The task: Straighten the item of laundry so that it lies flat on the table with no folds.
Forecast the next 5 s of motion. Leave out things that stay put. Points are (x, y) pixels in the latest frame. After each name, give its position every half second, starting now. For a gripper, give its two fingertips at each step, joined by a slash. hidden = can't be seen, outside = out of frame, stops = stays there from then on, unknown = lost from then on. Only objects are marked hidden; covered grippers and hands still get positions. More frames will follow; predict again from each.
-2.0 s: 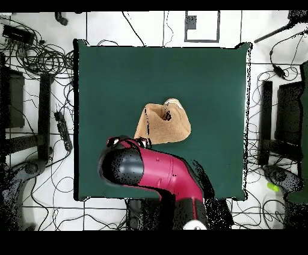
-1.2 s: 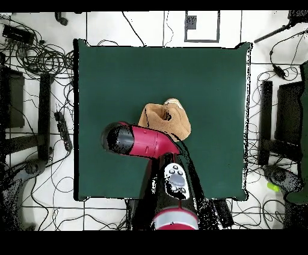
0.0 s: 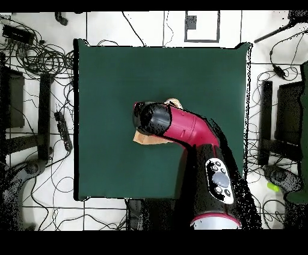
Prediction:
gripper: (146, 108)/(156, 110) (132, 107)/(142, 108) (124, 113)/(134, 113) (136, 116)/(145, 117) (140, 114)/(149, 115) stops

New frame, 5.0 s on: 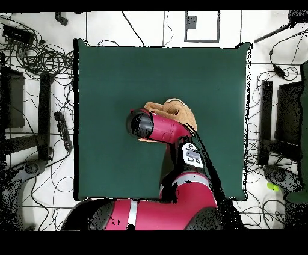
tan towel: (168, 122) (168, 122) (168, 122) (168, 122) (167, 122) (159, 120) (152, 118) (153, 119) (152, 120) (150, 122) (149, 125)
gripper: (140, 113)/(149, 114) (141, 113)/(148, 114) (145, 114)/(145, 114) (145, 113)/(145, 113) (144, 113)/(144, 113) (129, 112)/(129, 112) (120, 113)/(120, 113) (124, 116)/(124, 116) (121, 120)/(121, 120) (119, 125)/(119, 125) (119, 135)/(119, 135)

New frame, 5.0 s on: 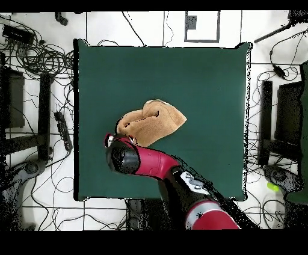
tan towel: (149, 125) (149, 131) (149, 138) (154, 145) (159, 154) (161, 162) (160, 164) (159, 164) stops
gripper: (119, 135)/(119, 135) (123, 149)/(123, 149) (127, 164)/(127, 164) (139, 175)/(139, 175) (158, 187)/(158, 187) (158, 198)/(158, 198) (155, 197)/(155, 197) (152, 197)/(152, 197) (146, 198)/(154, 196) (146, 198)/(153, 196) (149, 178)/(155, 176)

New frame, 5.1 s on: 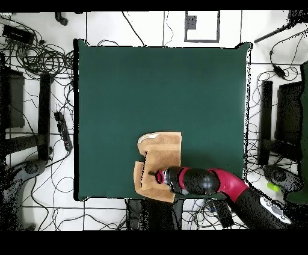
tan towel: (158, 166) (159, 164) (159, 164) (159, 164) (159, 164) (158, 162) (150, 153) (139, 142) (136, 138) stops
gripper: (150, 173)/(156, 172) (152, 168)/(159, 167) (152, 167)/(158, 165) (152, 168)/(159, 166) (152, 169)/(159, 166) (151, 167)/(158, 165) (139, 157)/(146, 154) (126, 144)/(134, 142) (125, 142)/(133, 141) stops

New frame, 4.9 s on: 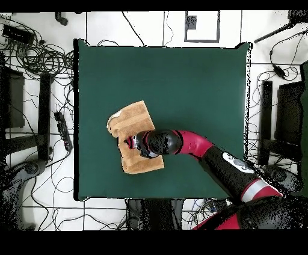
tan towel: (136, 138) (136, 138) (136, 138) (136, 138) (136, 138) (137, 138) (138, 137) (138, 135) (137, 133) (138, 133) (144, 130)
gripper: (126, 141)/(133, 140) (126, 141)/(134, 140) (127, 140)/(134, 140) (128, 139)/(135, 140) (129, 141)/(135, 140) (130, 142)/(136, 140) (131, 141)/(139, 138) (130, 131)/(139, 129) (129, 129)/(138, 129) (131, 128)/(140, 128) (140, 124)/(149, 125)

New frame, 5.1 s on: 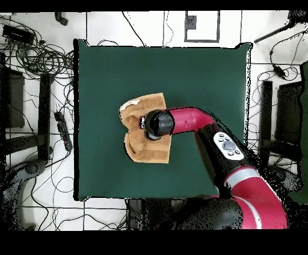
tan towel: (147, 128) (156, 126) (158, 125) (160, 125) (162, 124) (163, 124) (164, 123) (166, 123) stops
gripper: (146, 122)/(155, 123) (157, 120)/(166, 121) (158, 120)/(166, 121) (161, 120)/(170, 120) (164, 122)/(172, 120) (166, 125)/(173, 121) (168, 126)/(175, 121) (171, 127)/(177, 120) (173, 127)/(177, 120) (173, 128)/(177, 120) (175, 129)/(178, 121)

